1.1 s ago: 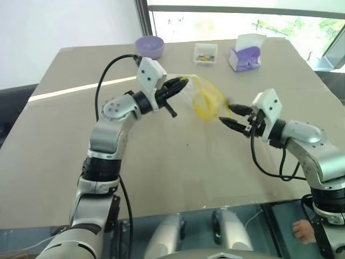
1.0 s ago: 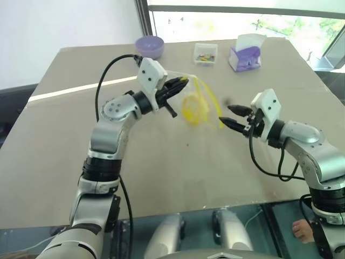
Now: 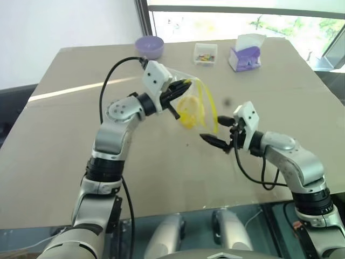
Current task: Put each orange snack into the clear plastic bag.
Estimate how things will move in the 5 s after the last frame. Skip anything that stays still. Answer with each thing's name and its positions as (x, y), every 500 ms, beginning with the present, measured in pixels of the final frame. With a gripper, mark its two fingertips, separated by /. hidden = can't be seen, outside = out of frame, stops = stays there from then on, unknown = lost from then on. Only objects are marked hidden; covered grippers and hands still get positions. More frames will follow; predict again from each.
clear plastic bag with yellow zip: (190, 101) (187, 101) (196, 99) (216, 112) (209, 127) (209, 124) (208, 122) (209, 122) (209, 122) (211, 123) (213, 123)
round orange snack: (190, 112) (189, 113) (197, 109) (225, 113) (219, 129) (218, 127) (217, 125) (218, 125) (218, 125) (220, 124) (221, 124)
left gripper: (190, 80)/(192, 83) (190, 81)/(191, 84) (192, 79)/(193, 82) (194, 110)/(195, 112) (192, 128)/(194, 131) (195, 122)/(197, 124) (199, 117)/(200, 119) (199, 116)/(200, 118) (199, 117)/(200, 119) (196, 117)/(197, 120) (194, 117)/(195, 120)
right gripper: (216, 118)/(199, 134) (208, 122)/(205, 125) (222, 110)/(220, 112) (241, 104)/(240, 106) (238, 128)/(232, 140) (211, 111)/(206, 125) (199, 115)/(197, 125) (199, 114)/(199, 119) (203, 117)/(202, 121) (216, 120)/(215, 123) (228, 121)/(227, 125)

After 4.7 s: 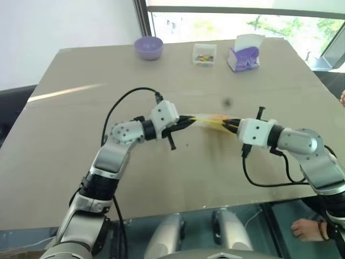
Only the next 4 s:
clear plastic bag with yellow zip: (212, 124) (213, 123) (211, 122) (208, 121) (208, 120) (210, 114) (216, 81) (206, 114) (205, 132)
round orange snack: (220, 124) (222, 124) (219, 123) (214, 122) (213, 122) (216, 116) (222, 83) (215, 114) (214, 128)
left gripper: (195, 117)/(196, 120) (194, 118)/(195, 120) (189, 114)/(190, 116) (184, 109)/(185, 112) (184, 110)/(186, 112) (187, 105)/(188, 107) (188, 72)/(190, 75) (190, 118)/(191, 120) (157, 129)/(167, 144)
right gripper: (223, 120)/(222, 124) (231, 122)/(231, 125) (246, 121)/(243, 128) (248, 122)/(242, 134) (237, 125)/(233, 131) (238, 114)/(237, 117) (249, 67)/(248, 70) (241, 118)/(240, 121) (265, 125)/(252, 143)

